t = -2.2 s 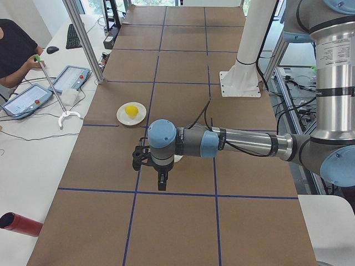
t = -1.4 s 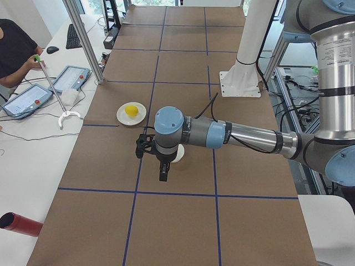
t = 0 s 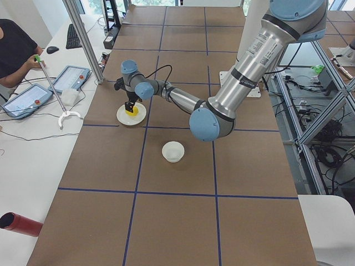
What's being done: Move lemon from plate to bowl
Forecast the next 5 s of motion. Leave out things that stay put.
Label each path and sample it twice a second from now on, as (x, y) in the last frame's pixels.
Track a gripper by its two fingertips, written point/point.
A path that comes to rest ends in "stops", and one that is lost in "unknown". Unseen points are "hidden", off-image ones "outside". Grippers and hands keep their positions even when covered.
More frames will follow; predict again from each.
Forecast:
yellow lemon: (131, 110) (131, 110) (131, 109) (131, 107) (140, 113) (158, 127) (164, 136) (171, 144) (175, 149) stops
robot gripper: (130, 112)/(132, 108) (125, 113)/(128, 108) (125, 112)/(129, 107) (126, 111)/(129, 106) (136, 119)/(139, 113) (154, 134)/(158, 127) (161, 142)/(164, 136) (168, 151)/(170, 145) (172, 156)/(174, 150) stops

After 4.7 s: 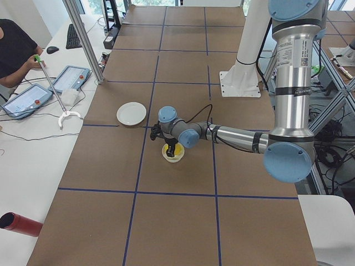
robot gripper: (170, 156)/(172, 149) (169, 156)/(171, 149) (168, 156)/(170, 149) (166, 156)/(169, 149) (161, 170)/(163, 163) (155, 183)/(158, 176) (165, 190)/(167, 183) (170, 193)/(171, 186) (166, 193)/(167, 186) (163, 192)/(164, 185) (163, 192)/(164, 185)

